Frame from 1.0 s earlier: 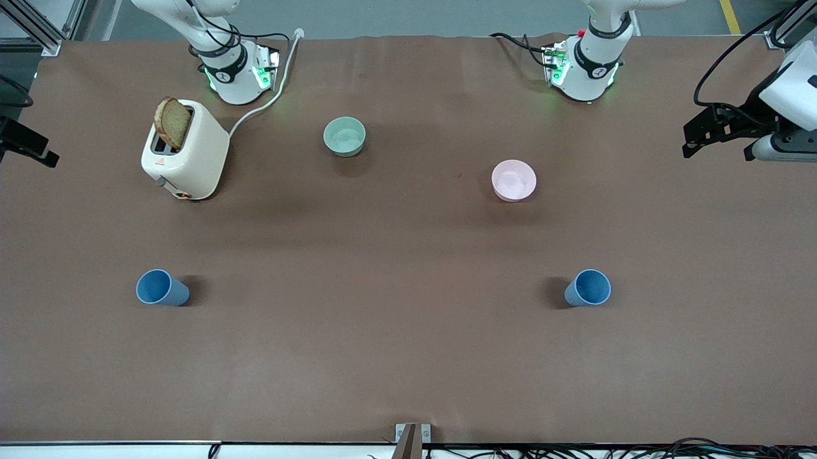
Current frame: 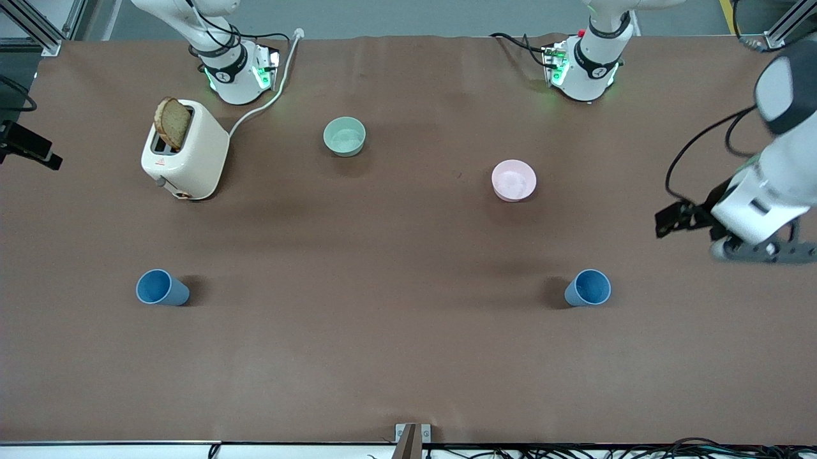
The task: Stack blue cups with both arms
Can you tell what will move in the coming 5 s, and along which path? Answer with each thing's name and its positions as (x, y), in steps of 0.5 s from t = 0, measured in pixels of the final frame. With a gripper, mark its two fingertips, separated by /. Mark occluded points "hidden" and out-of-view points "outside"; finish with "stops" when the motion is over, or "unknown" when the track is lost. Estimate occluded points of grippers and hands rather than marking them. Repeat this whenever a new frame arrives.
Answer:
blue cup: (162, 288) (162, 288) (162, 288) (162, 288) (163, 288) (165, 288) (162, 281) (223, 260) (318, 232) (413, 204) (426, 203)
blue cup: (588, 288) (588, 288) (588, 288) (586, 287) (561, 275) (476, 234) (438, 229) (426, 227) stops
robot's left gripper: (658, 237)/(708, 240) (628, 279)/(668, 280) (605, 283)/(632, 284) (603, 284)/(609, 284) (589, 282)/(591, 282) (487, 231)/(488, 231) (439, 221)/(441, 220) (435, 233)/(451, 228) (524, 254)/(567, 238) (623, 224)/(676, 212) (698, 186)/(755, 183)
robot's right gripper: (6, 160)/(58, 166) (52, 239)/(97, 242) (109, 276)/(147, 277) (114, 284)/(151, 283) (135, 288)/(158, 287) (149, 289)/(150, 289) (131, 283)/(133, 283) (207, 245)/(208, 246) (342, 194)/(343, 194) (406, 202)/(408, 202) (412, 203)/(414, 203)

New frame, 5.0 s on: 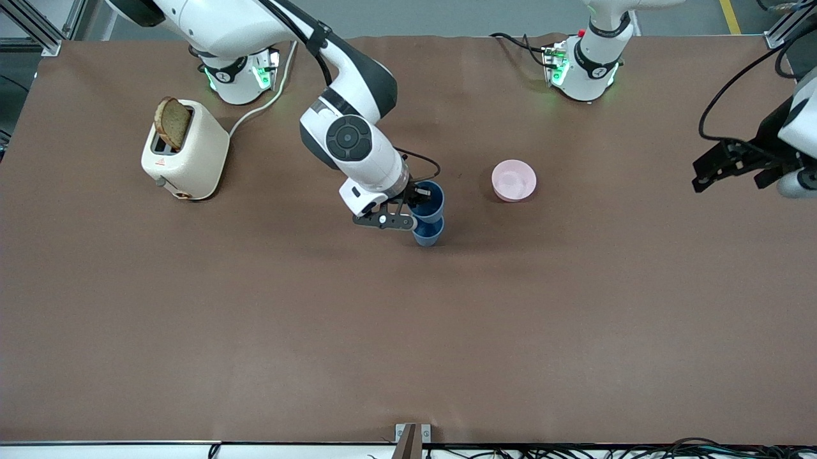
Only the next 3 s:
blue cup: (426, 203) (425, 209) (425, 212) (428, 223) stops
robot's left gripper: (696, 189)/(753, 186) (695, 147)/(753, 147) stops
robot's right gripper: (411, 203)/(413, 204) (408, 210)/(410, 210) (407, 211)/(410, 211) (400, 211)/(416, 212) (261, 213)/(306, 222) (40, 193)/(95, 204) (8, 186)/(64, 194)

